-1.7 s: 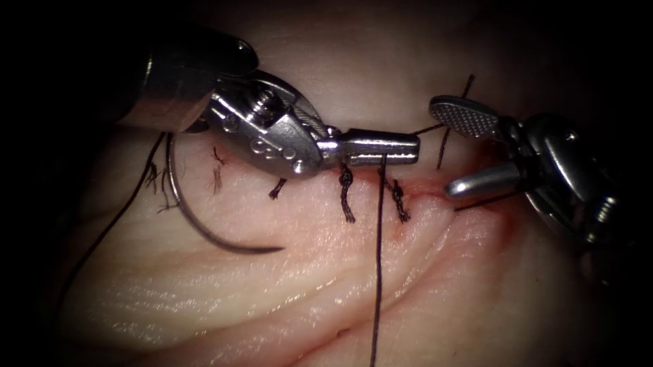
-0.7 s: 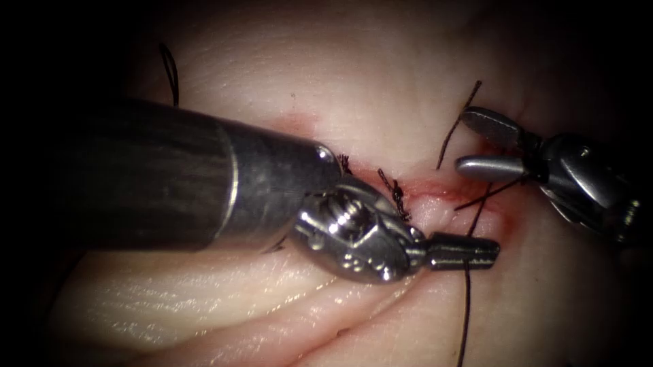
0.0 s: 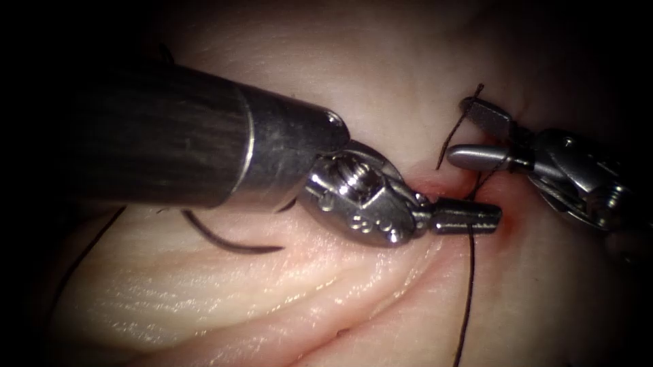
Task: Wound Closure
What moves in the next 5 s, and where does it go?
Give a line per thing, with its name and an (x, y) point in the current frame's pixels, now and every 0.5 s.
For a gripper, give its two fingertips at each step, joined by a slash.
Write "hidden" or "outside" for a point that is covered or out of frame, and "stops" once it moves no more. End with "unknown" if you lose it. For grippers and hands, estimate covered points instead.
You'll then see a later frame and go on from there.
black suture thread: (471, 222) (466, 220) (434, 209) (386, 182) (384, 161) (427, 209) (406, 235) (398, 231) (403, 228) (410, 204) (415, 172)
left gripper: (501, 212)/(498, 227) (496, 224)/(492, 239) (463, 177)/(460, 194) (413, 84)/(412, 98) (373, 0)/(373, 7) outside outside outside outside outside outside
right gripper: (462, 104)/(448, 154) (443, 101)/(439, 118) (443, 128)/(438, 139) (438, 159)/(431, 171) (437, 185)/(432, 198) (450, 202)/(445, 215) (442, 215)/(435, 225) (433, 240)/(426, 250) (445, 256)/(421, 287) (473, 237)/(433, 299) (481, 188)/(448, 260)

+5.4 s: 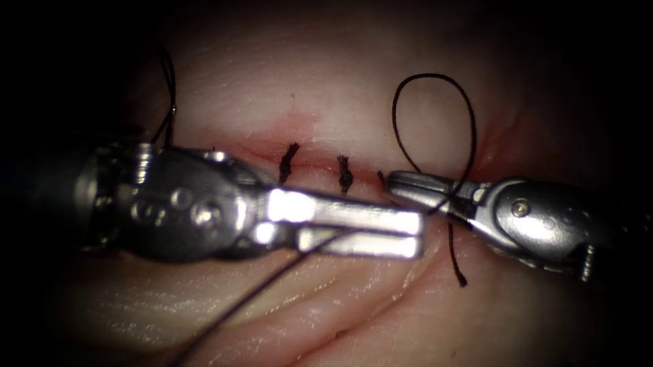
black suture thread: (420, 209) (411, 206) (395, 197) (387, 201) (393, 209) (416, 221) (446, 236) (451, 242) (448, 247) (449, 246) (449, 253)
left gripper: (423, 221)/(421, 247) (378, 240)/(373, 259) (387, 185)/(383, 201) (408, 158)/(404, 174) (417, 158)/(414, 173) (414, 196)/(411, 211) (423, 269)/(419, 285) outside outside outside outside
right gripper: (391, 176)/(389, 188) (380, 133)/(379, 149) (387, 172)/(403, 201) (399, 232)/(438, 280) (417, 266)/(454, 309) (440, 268)/(449, 281) (447, 233)/(455, 243) (444, 176)/(451, 185) (428, 144)/(434, 155) (423, 117)/(442, 170) (455, 143)/(468, 187)

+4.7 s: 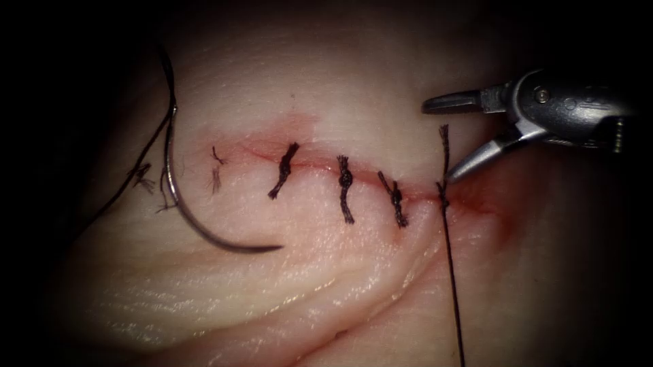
black suture thread: (450, 247) (449, 256) (400, 211) (361, 163) (355, 166) (352, 189) (388, 203) (423, 218) (459, 232) (443, 219) (428, 207)
left gripper: outside (588, 207)/(580, 238) (544, 112)/(539, 138) (492, 33)/(490, 55) (442, 60)/(441, 79) (386, 121)/(385, 138) (418, 175)/(416, 192) (450, 229)/(447, 247) (483, 283)/(477, 302) (463, 256)/(458, 273) (443, 228)/(438, 244)
right gripper: (423, 106)/(449, 178) (471, 161)/(478, 191) (410, 193)/(410, 206) (329, 204)/(328, 218) (369, 187)/(367, 202) (467, 151)/(464, 167) (466, 138)/(452, 162) (465, 126)/(440, 156) (463, 113)/(428, 151) (453, 112)/(430, 139) (442, 111)/(431, 127)

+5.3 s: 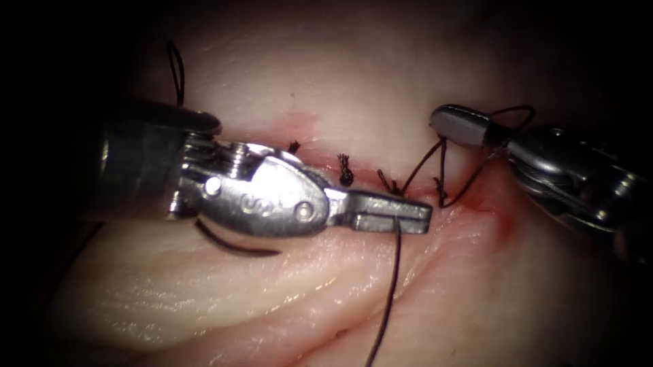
black suture thread: (418, 199) (335, 177) (281, 155) (257, 164) (241, 166) (225, 168) (230, 173) (225, 173) (221, 173) stops
left gripper: (431, 211)/(426, 227) (370, 104)/(369, 119) outside outside outside outside outside outside outside outside outside
right gripper: (436, 110)/(432, 120) (459, 154)/(453, 166) (456, 193)/(450, 206) (455, 214)/(449, 226) (459, 222)/(452, 233) (463, 229)/(456, 241) (469, 182)/(454, 201) (469, 168)/(438, 211) (470, 173)/(441, 210) (463, 181)/(441, 209) (459, 204)/(451, 215)

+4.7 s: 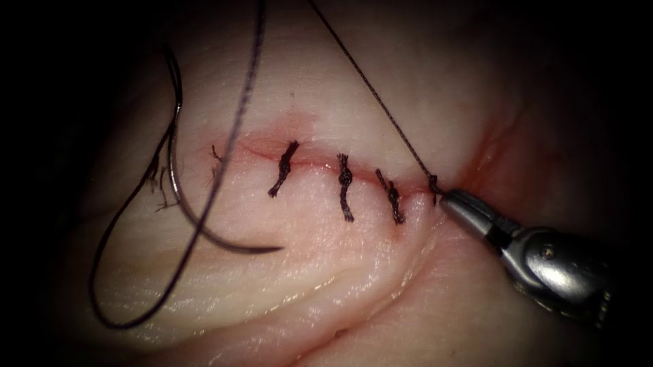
black suture thread: (219, 173) (216, 178) (212, 178) (383, 131) (391, 132) (400, 134) (406, 128) (417, 123) (432, 135) (437, 161) (441, 187)
right gripper: (450, 192)/(443, 202) (465, 212)/(457, 223) (456, 220)/(449, 230) (520, 197)/(476, 264) (475, 159)/(431, 223) (429, 122)/(386, 182) (402, 106)/(360, 162) (383, 111)/(355, 148) (369, 121)/(362, 133) outside outside

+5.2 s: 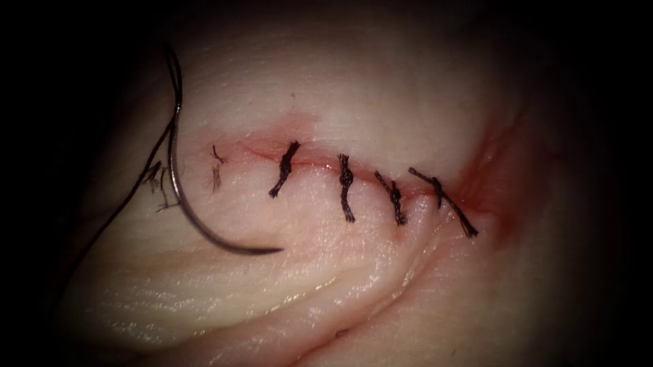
black suture thread: (443, 198) (529, 334) (464, 303) (475, 323) stops
left gripper: outside (531, 292)/(515, 366) (426, 279)/(393, 366) (376, 276)/(348, 337) (437, 234)/(432, 266) (480, 191)/(474, 236) (478, 206)/(469, 257) (472, 195)/(464, 239) (462, 166)/(458, 195) (452, 138)/(452, 151) (464, 141)/(463, 155)
right gripper: outside (617, 158)/(584, 219) (568, 152)/(534, 221) (580, 159)/(546, 227) (589, 159)/(557, 227) (582, 158)/(552, 228) (574, 158)/(546, 230) (558, 165)/(534, 233) (538, 177)/(518, 236) (517, 189)/(503, 240) (484, 173)/(455, 229)

